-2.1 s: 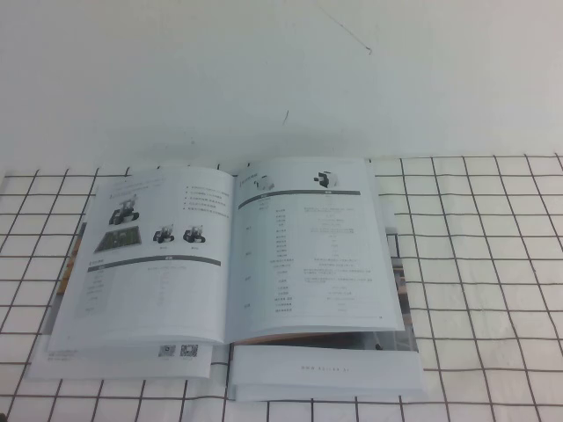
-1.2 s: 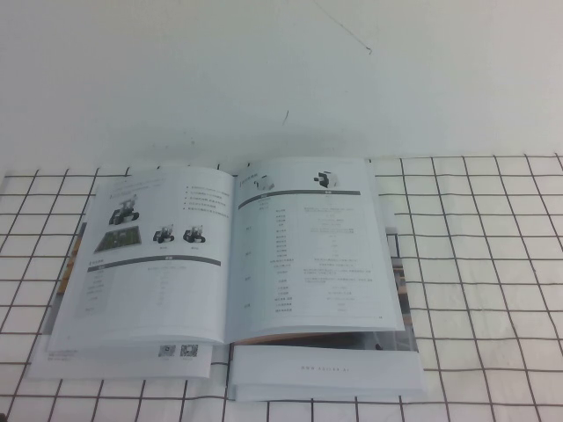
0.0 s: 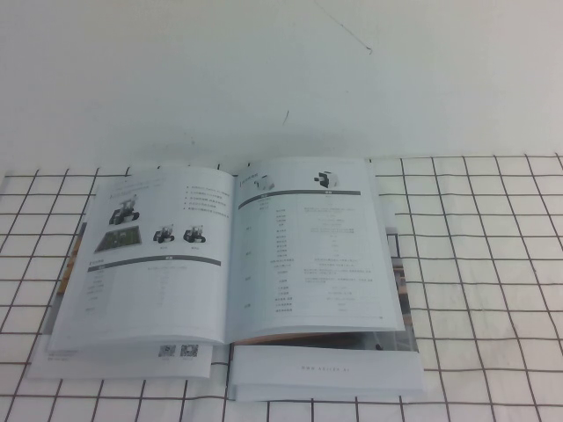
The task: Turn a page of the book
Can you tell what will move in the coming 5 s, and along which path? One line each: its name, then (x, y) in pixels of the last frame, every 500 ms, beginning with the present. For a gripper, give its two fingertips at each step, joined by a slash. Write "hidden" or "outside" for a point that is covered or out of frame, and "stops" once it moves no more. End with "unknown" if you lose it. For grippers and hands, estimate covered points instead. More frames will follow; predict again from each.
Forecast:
book page: (311, 248) (311, 248) (311, 248) (311, 248) (311, 248) (311, 248) (311, 248) (311, 248) (305, 245) (298, 232) (290, 221)
robot's left gripper: outside outside outside (0, 258)/(0, 258) (92, 259)/(92, 259) (130, 289)/(130, 289) (132, 302)/(132, 301) (131, 300)/(131, 300) (131, 304)/(131, 304) (133, 304)/(133, 304) (161, 287)/(161, 287)
robot's right gripper: outside outside outside outside (525, 220)/(525, 220) (390, 240)/(399, 236) (361, 244)/(382, 240) (368, 254)/(389, 251) (359, 274)/(380, 276) (336, 243)/(352, 247) (324, 201)/(338, 207)

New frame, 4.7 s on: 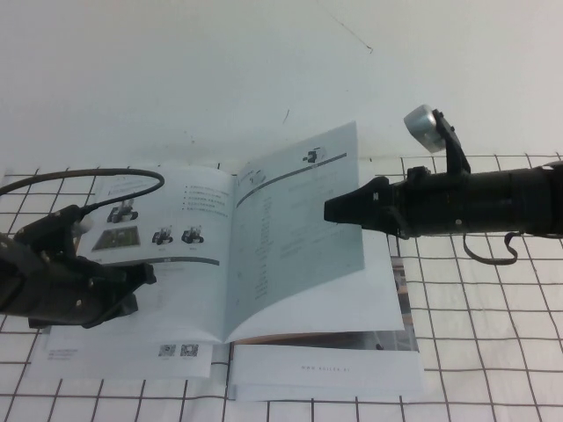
book page: (296, 225) (286, 219) (277, 213) (252, 217) (202, 235) (152, 254) stops
robot's left gripper: (132, 302)/(132, 302) (218, 279)/(218, 279) (364, 332)/(364, 332) (353, 294)/(353, 294) (245, 254)/(245, 254) (192, 277)/(192, 277) (200, 304)/(200, 304) (215, 293)/(215, 293) (210, 152)/(211, 152) (220, 284)/(221, 284) (34, 227)/(34, 227)
robot's right gripper: (329, 211)/(344, 216) (322, 202)/(335, 207) (316, 204)/(325, 209) (300, 178)/(308, 183) (289, 158)/(294, 162) (319, 277)/(327, 272) (324, 316)/(324, 316) (326, 280)/(326, 280) (452, 208)/(452, 208) outside outside

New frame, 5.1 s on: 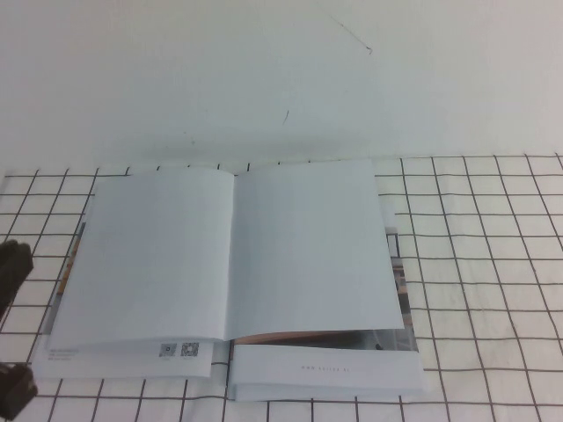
robot's left gripper: (31, 251)/(31, 251) (44, 299)/(44, 299) (42, 299)/(42, 299) outside outside outside outside stops

